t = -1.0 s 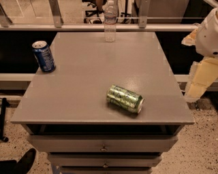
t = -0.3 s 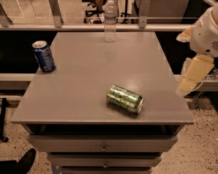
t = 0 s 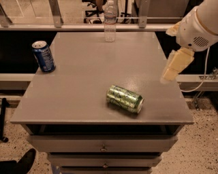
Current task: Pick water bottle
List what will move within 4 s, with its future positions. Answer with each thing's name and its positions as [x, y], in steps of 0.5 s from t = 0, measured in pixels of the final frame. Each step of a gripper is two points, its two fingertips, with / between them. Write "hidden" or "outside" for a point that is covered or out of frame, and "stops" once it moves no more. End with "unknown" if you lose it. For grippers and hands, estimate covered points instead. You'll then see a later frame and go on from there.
robot gripper: [164, 82]/[167, 33] [138, 64]/[149, 23] [116, 51]/[133, 18] [114, 48]/[131, 19] [110, 42]/[127, 20] [106, 38]/[121, 19] [101, 34]/[115, 19] [99, 31]/[110, 19] [102, 28]/[106, 22]

